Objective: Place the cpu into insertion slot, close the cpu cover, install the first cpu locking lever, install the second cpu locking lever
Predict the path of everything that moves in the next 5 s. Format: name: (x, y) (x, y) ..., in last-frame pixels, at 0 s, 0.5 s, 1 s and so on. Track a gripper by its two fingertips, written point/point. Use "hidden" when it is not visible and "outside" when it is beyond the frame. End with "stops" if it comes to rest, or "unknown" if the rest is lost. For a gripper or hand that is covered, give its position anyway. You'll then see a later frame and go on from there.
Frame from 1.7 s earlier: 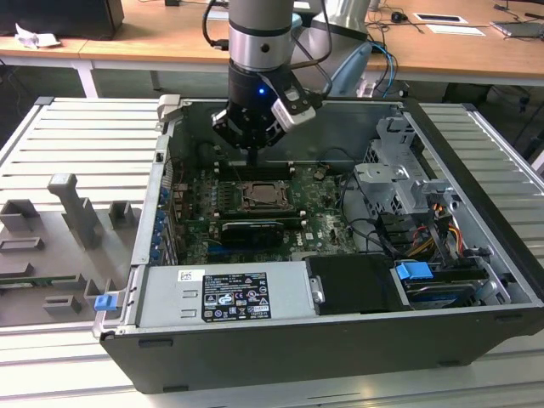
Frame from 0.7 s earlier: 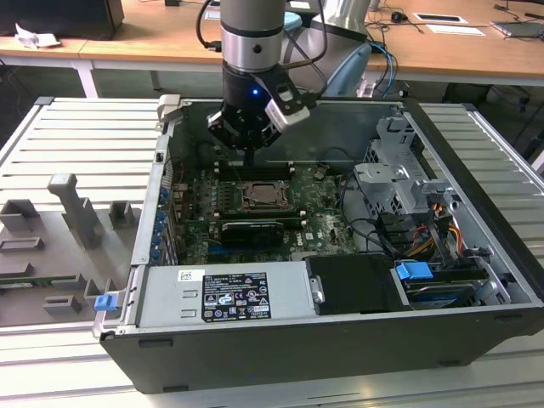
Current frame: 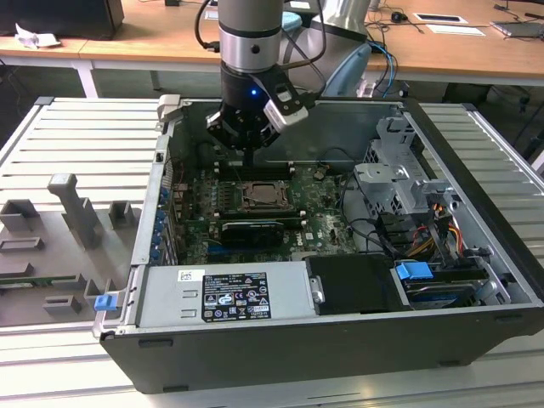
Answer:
gripper: (248, 169)/(247, 169) (247, 169)/(246, 169) (246, 169)/(245, 169) (244, 169)/(244, 169) (243, 169)/(242, 169) (241, 170)/(241, 170) (238, 170)/(238, 170) (235, 171)/(235, 171) (233, 172)/(233, 172) (230, 172)/(229, 172) (226, 173)/(225, 173)

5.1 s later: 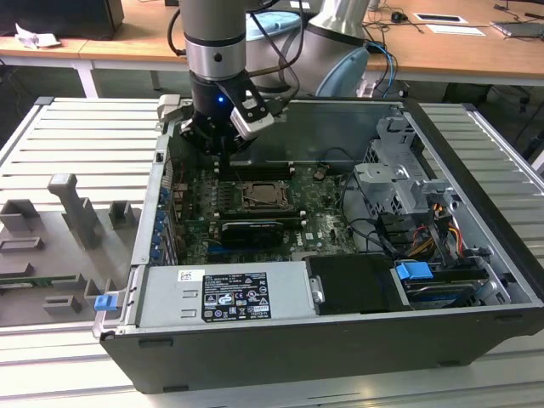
gripper: (225, 174)/(224, 174) (219, 172)/(219, 172) (219, 168)/(219, 168) (220, 167)/(219, 167) (222, 167)/(222, 167) (226, 167)/(226, 167) (229, 167)/(229, 167) (230, 167)/(230, 167) stops

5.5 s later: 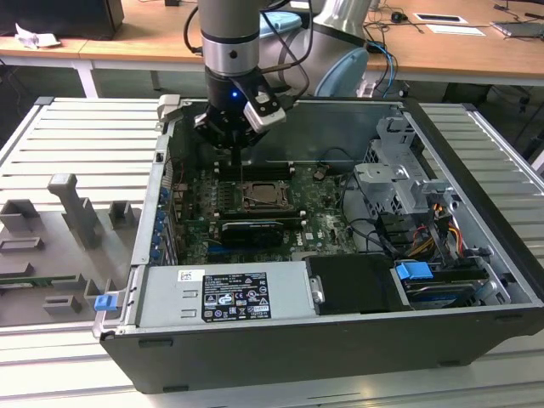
metal CPU locking lever: (241, 167) (242, 167) (249, 170) (260, 174) stops
gripper: (236, 167)/(236, 167) (237, 167)/(237, 167) (239, 167)/(239, 167) (242, 167)/(242, 167) (247, 167)/(247, 167) (250, 167)/(249, 167) (250, 171)/(250, 171) (253, 173)/(253, 173) (255, 173)/(255, 173) (258, 173)/(257, 173) (261, 174)/(260, 174)

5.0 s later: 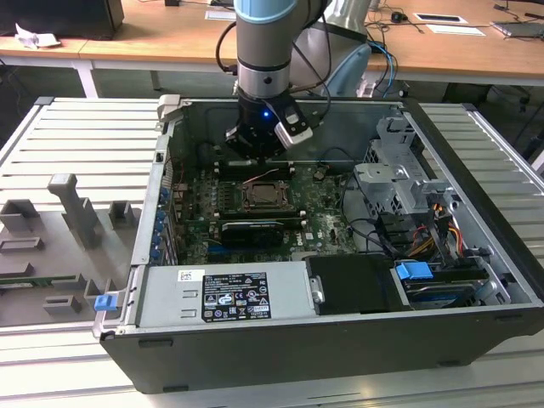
gripper: (261, 174)/(260, 174) (264, 176)/(264, 176) (267, 177)/(267, 177) (270, 179)/(270, 179) (270, 180)/(270, 180) (270, 181)/(270, 181) (270, 180)/(270, 180) (270, 173)/(270, 173) (264, 170)/(264, 170) stops

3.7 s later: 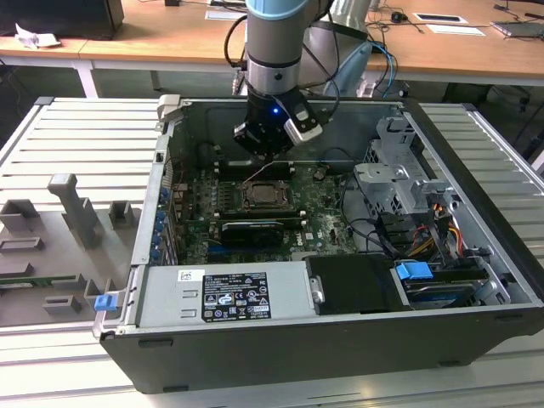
gripper: (268, 170)/(268, 170) (262, 170)/(262, 170) (261, 170)/(260, 170) (260, 168)/(259, 168) (259, 163)/(259, 163) (258, 162)/(258, 162) (255, 162)/(255, 162) (257, 166)/(257, 166) (263, 171)/(262, 171) (265, 172)/(265, 172) (267, 174)/(267, 174)

